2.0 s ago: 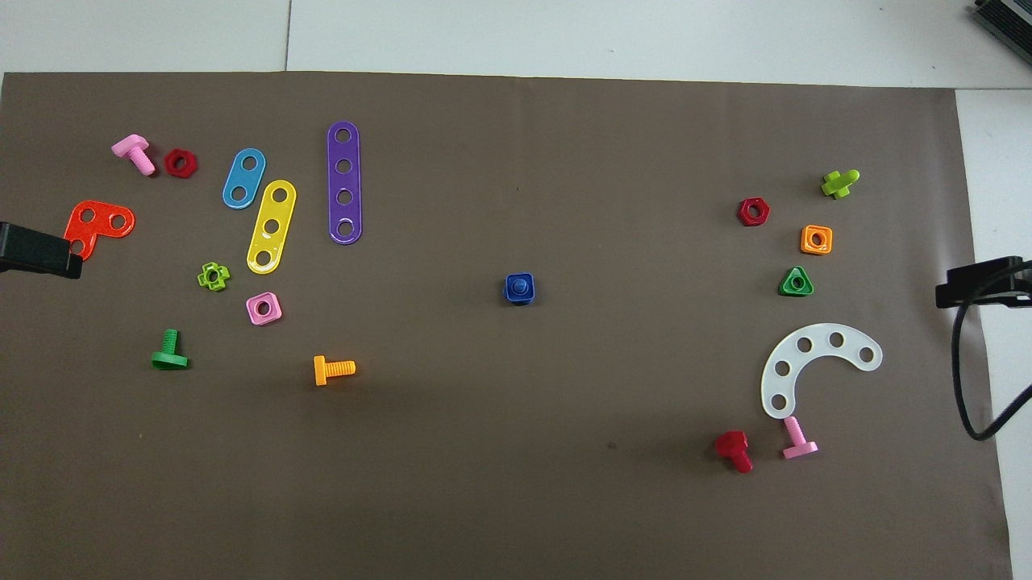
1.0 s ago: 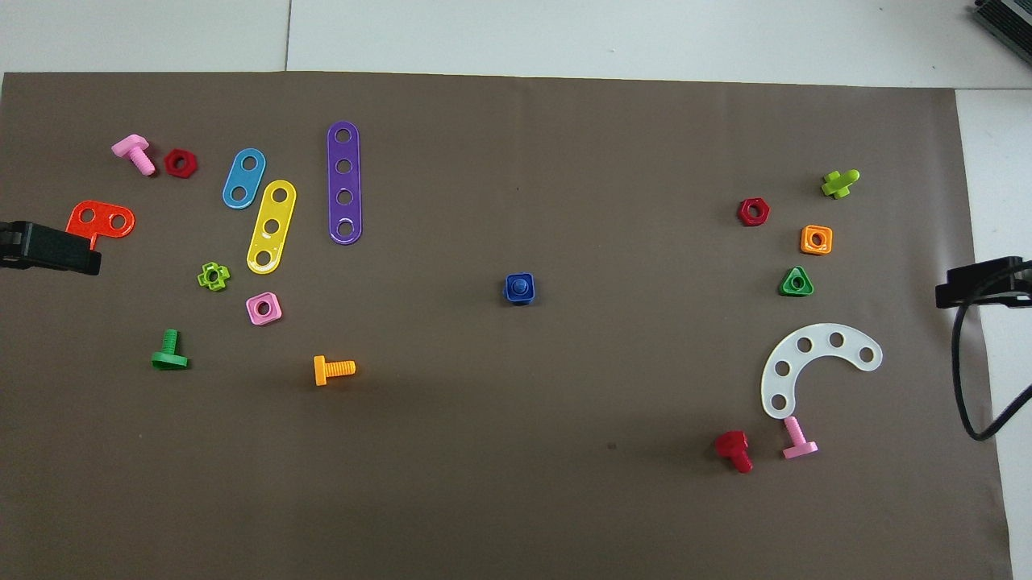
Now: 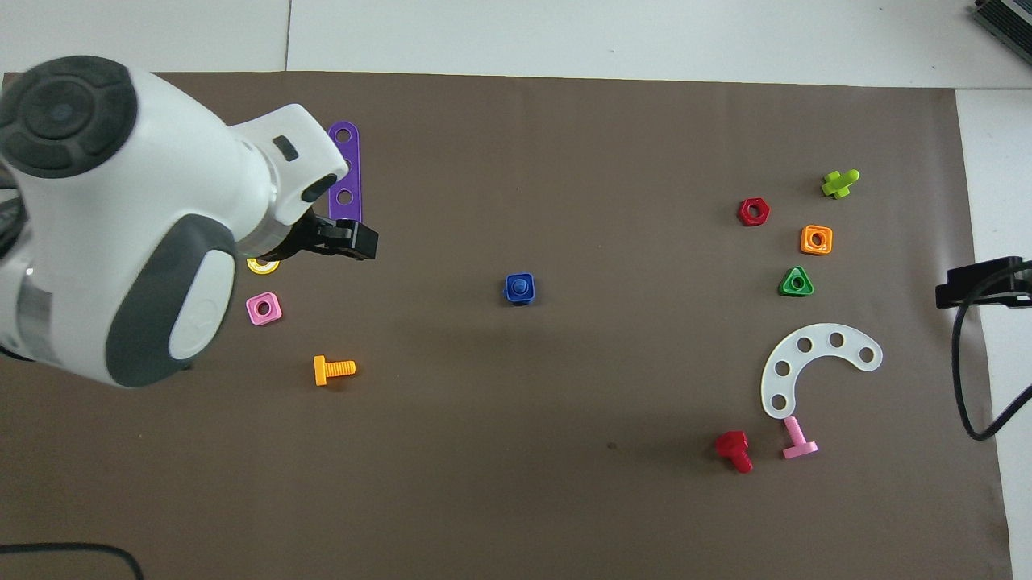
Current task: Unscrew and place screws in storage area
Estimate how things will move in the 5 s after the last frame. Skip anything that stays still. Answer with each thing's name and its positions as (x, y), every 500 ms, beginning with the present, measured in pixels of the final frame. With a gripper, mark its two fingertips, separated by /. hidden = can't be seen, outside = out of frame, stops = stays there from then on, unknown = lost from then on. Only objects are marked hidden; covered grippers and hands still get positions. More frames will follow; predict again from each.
robot's left gripper: (400, 250)/(327, 240) (491, 261)/(427, 254) (536, 264)/(478, 261) (541, 270)/(488, 267) (544, 281)/(493, 278) (543, 286)/(497, 283) (536, 285)/(501, 283) (530, 283)/(502, 282) (529, 280)/(501, 279) (529, 268)/(499, 268) (497, 257)/(467, 258)

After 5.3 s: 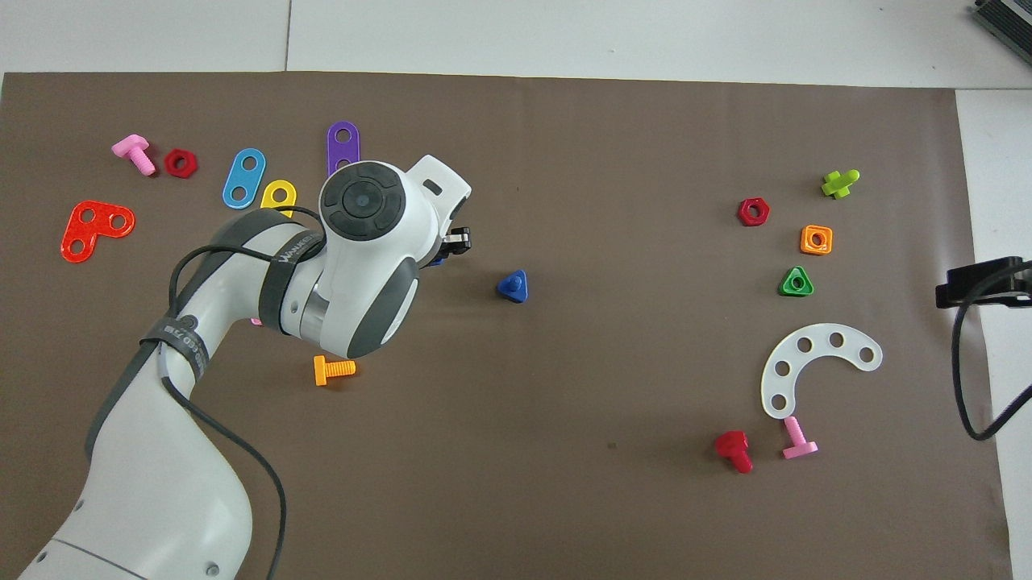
blue square nut: (434, 253) (390, 261) (324, 271) stops
blue triangle-head screw: (513, 287) (513, 287) (513, 287) (513, 287) (513, 287) hidden hidden hidden hidden (677, 230) (732, 257)
robot's left gripper: (442, 246)/(413, 250) (370, 259)/(341, 263) (336, 263)/(296, 267) (297, 245)/(235, 245) (191, 208)/(113, 205) (89, 240)/outside (80, 272)/outside (72, 266)/outside (49, 261)/outside stops
robot's right gripper: outside/(946, 296) outside/(946, 296) outside/(945, 290) (895, 263)/(808, 265) (629, 266)/(559, 264) (555, 272)/(499, 276) (535, 273)/(501, 276) (531, 278)/(503, 281) (525, 272)/(514, 273) (668, 218)/(655, 219) (751, 247)/(739, 248)

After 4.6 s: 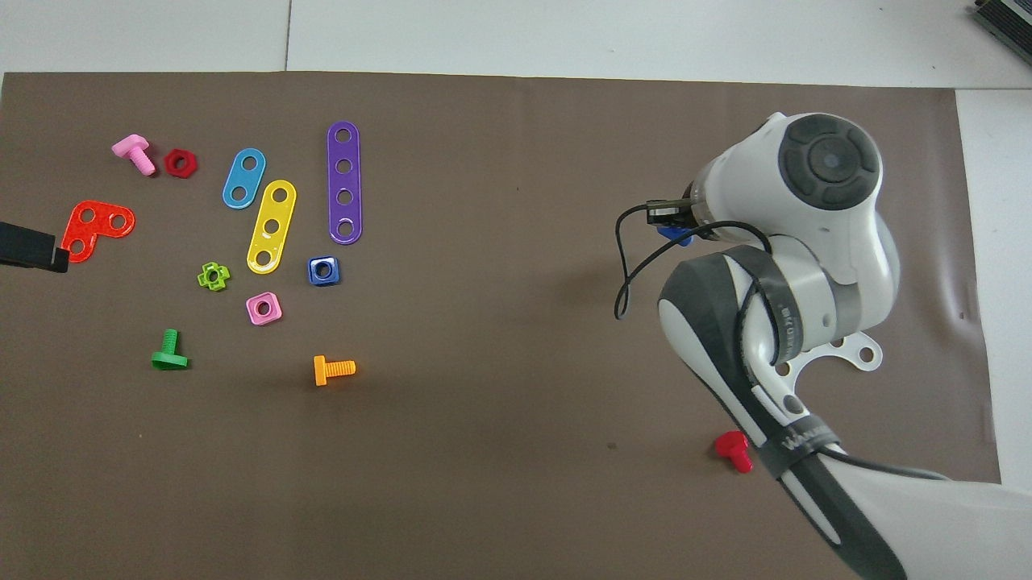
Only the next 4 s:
blue triangle-head screw: (677, 230) (739, 260) (742, 275) stops
robot's right gripper: (689, 218)/(676, 219) (752, 252)/(740, 253) (757, 263)/(737, 264) (811, 238)/(748, 238) (967, 252)/(884, 240) outside/(951, 268) outside/(943, 271) (1007, 280)/(912, 278) (1010, 281)/(916, 279)

